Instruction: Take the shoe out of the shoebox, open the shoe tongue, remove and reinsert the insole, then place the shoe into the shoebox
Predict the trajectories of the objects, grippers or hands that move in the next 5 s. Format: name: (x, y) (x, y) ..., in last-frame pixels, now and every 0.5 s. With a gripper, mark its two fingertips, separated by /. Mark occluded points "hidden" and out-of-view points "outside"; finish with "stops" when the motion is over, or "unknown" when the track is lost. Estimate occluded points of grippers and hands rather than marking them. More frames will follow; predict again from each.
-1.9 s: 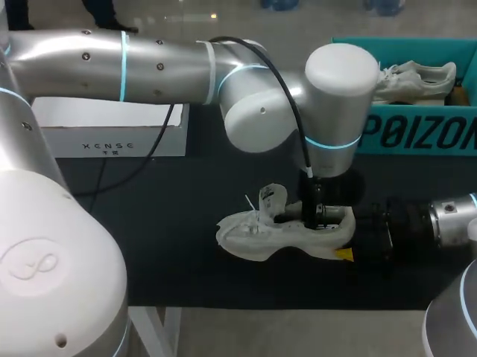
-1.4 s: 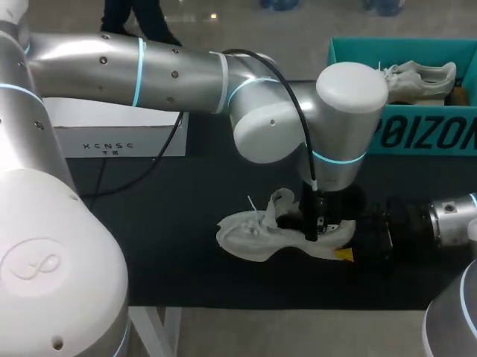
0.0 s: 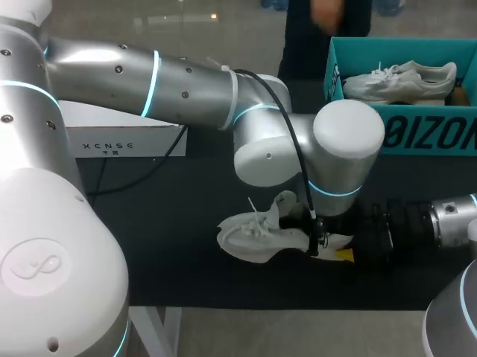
left gripper: (309, 239)/(309, 225) (309, 237)/(309, 224) (309, 234)/(309, 222) (312, 228)/(312, 218) (314, 225)/(315, 215) (312, 234)/(313, 221) (311, 239)/(312, 226) (310, 240)/(311, 227) (309, 240)/(310, 227) (308, 236)/(308, 223) (308, 232)/(308, 220)

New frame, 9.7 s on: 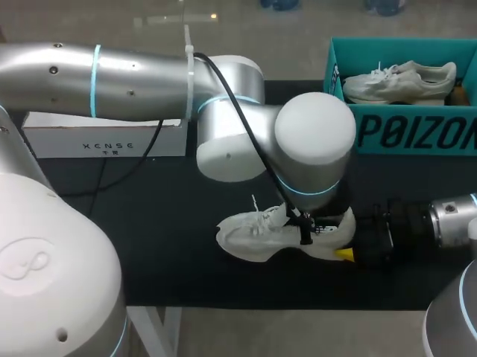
left gripper: (314, 226)/(315, 216) (307, 221)/(308, 212) (300, 216)/(302, 208) (310, 222)/(311, 212) (312, 232)/(313, 220) (310, 238)/(310, 226) (308, 239)/(309, 227) (307, 240)/(308, 227) (306, 238)/(307, 225) (307, 234)/(308, 222) (309, 230)/(310, 219)

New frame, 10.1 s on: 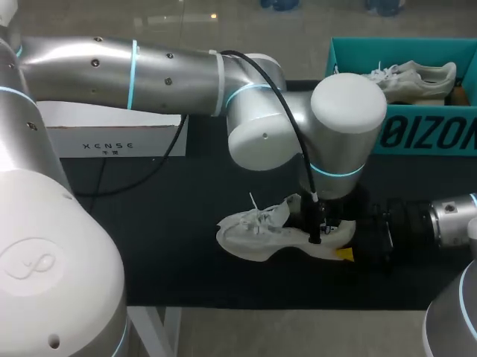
blue and black insole: (287, 232) (287, 232) (287, 232) hidden hidden (288, 229) (289, 227) (288, 223) (289, 222) (308, 224) (335, 205)
left gripper: (312, 234)/(312, 222) (310, 239)/(310, 226) (308, 243)/(309, 230) (311, 239)/(312, 227) (311, 236)/(312, 224) (313, 228)/(314, 222) (314, 223)/(315, 218) (310, 217)/(310, 212) (311, 216)/(312, 212) (329, 221)/(330, 216) (353, 197)/(352, 193)

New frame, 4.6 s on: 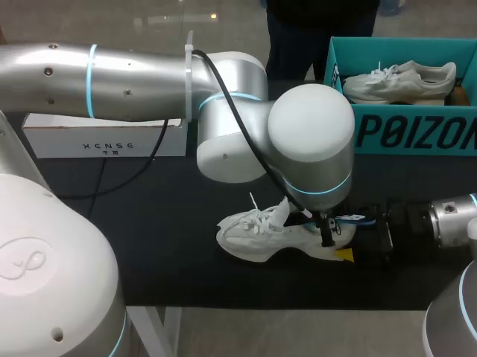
blue and black insole: (312, 224) (341, 200) (346, 174) (315, 144) (302, 134) (302, 135) (304, 135) (297, 117) (277, 100) (265, 91) (259, 81)
left gripper: (334, 222)/(335, 217) (357, 191)/(357, 186) (356, 160)/(356, 155) (319, 128)/(323, 123) (303, 119)/(308, 114) (303, 120)/(307, 115) (304, 120)/(309, 115) (296, 98)/(301, 93) (274, 78)/(277, 72) (260, 68)/(263, 63) (252, 58)/(255, 53)

